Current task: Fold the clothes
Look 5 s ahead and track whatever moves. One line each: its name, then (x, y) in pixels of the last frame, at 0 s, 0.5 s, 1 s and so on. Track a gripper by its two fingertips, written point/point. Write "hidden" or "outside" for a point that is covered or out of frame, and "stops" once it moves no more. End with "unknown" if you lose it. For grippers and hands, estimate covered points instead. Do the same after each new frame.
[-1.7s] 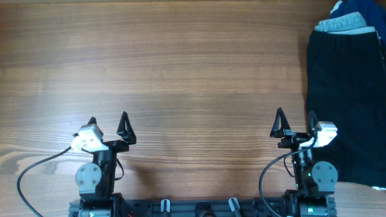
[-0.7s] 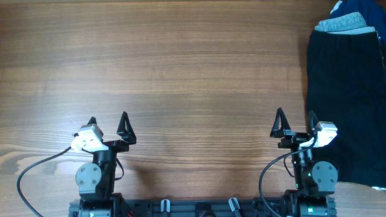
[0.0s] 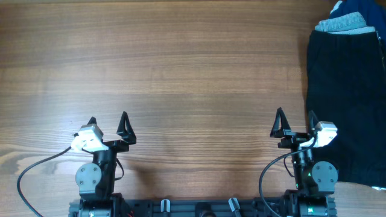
robot's right gripper: (281, 109)/(309, 111) (281, 109)/(310, 111) (295, 104)/(314, 113) (315, 102)/(337, 103) (306, 42)/(344, 47) (297, 41)/(328, 42) (294, 42)/(323, 43) (296, 35)/(324, 37) (299, 43)/(327, 46) (304, 46)/(326, 49) (318, 49)/(319, 49)

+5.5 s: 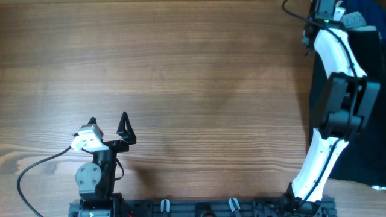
black shorts: (350, 106) (347, 102) (328, 94) (254, 83) (206, 87) (198, 89) stops
robot's right gripper: (327, 38)/(328, 38) (329, 36)/(329, 36) (287, 17)/(287, 17) (187, 30)/(187, 30) (138, 71)/(141, 70) (170, 52)/(183, 50) (250, 63)/(273, 68) (268, 64)/(285, 69) (262, 67)/(277, 73) (264, 66)/(274, 70) (268, 66)/(271, 68)

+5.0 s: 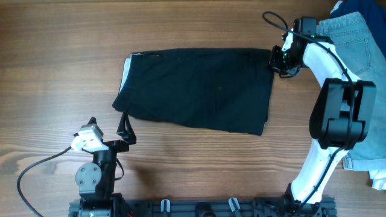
black shorts: (198, 89) (198, 88) (200, 85) (203, 82) (205, 80) (206, 79) stops
robot's right gripper: (268, 66)/(271, 68) (268, 64)/(268, 64) (273, 49)/(273, 49) (282, 37)/(282, 37) (274, 38)/(296, 49) (262, 85)/(281, 93) (264, 107)/(274, 111) (287, 112)/(287, 112) (271, 105)/(290, 112) (265, 110)/(275, 114) (279, 116)/(279, 116)

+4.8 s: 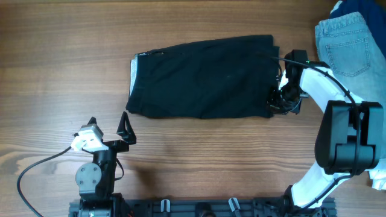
black shorts: (207, 79) (210, 81) (212, 82) (212, 82) (212, 82) (212, 82) (212, 82) (212, 82) (215, 82) (218, 83) (195, 82)
robot's left gripper: (95, 117)/(125, 113) (95, 117)/(125, 113) (96, 117)/(125, 113) (98, 107)/(129, 110) (104, 85)/(134, 86) (120, 69)/(145, 62) (119, 68)/(140, 59) (128, 79)/(147, 69) (141, 82)/(159, 75) (151, 84)/(151, 84) (117, 88)/(117, 88)
robot's right gripper: (272, 112)/(272, 112) (284, 107)/(294, 111) (263, 89)/(287, 100) (243, 60)/(261, 68) (241, 55)/(257, 63) (241, 55)/(257, 63) (241, 55)/(257, 62) (241, 55)/(257, 62) (241, 55)/(257, 63) (240, 57)/(257, 64) (245, 58)/(263, 65)

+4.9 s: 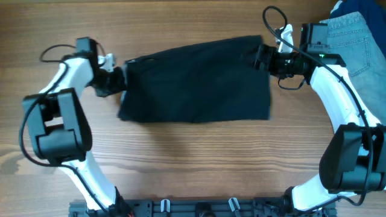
black shorts: (198, 83) (182, 77) (202, 77) (212, 78) (214, 79) (214, 79) (214, 79) (214, 79) (214, 79) (219, 76) (223, 74)
robot's left gripper: (128, 88)/(128, 88) (119, 59)/(119, 59) (164, 49)/(164, 49) (209, 48)/(209, 48) (217, 58)/(217, 58) (233, 69)/(233, 69) (237, 77)/(247, 79) (207, 60)/(220, 61) (191, 71)/(191, 71) (196, 88)/(196, 88) (195, 86)/(195, 86)
robot's right gripper: (243, 58)/(261, 65) (237, 64)/(252, 68) (238, 81)/(242, 82) (243, 84)/(244, 84) (258, 80)/(260, 81) (272, 72)/(274, 73) (270, 71)/(275, 73) (263, 57)/(275, 62) (230, 64)/(231, 64) (242, 66)/(242, 66) (251, 63)/(252, 64)

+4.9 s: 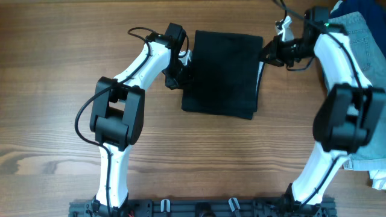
black shorts: (223, 74) (223, 74) (226, 77) (227, 77) (227, 77) (211, 71) (168, 56) (126, 40) (77, 48) (71, 38) (71, 29)
robot's left gripper: (195, 87)/(195, 87) (195, 85)/(196, 85) (195, 85)/(195, 85) (182, 69)/(202, 66) (183, 77)/(204, 74) (201, 82)/(208, 82) (200, 68)/(200, 68) (120, 50)/(120, 50) (60, 75)/(60, 75) (78, 57)/(78, 57) (84, 52)/(84, 51)
robot's right gripper: (255, 58)/(257, 59) (229, 99)/(231, 100) (244, 111)/(246, 112) (253, 74)/(276, 81) (253, 73)/(277, 80) (253, 73)/(277, 80) (253, 74)/(277, 81) (253, 76)/(277, 84) (253, 75)/(277, 82) (253, 75)/(277, 82) (254, 78)/(279, 85)

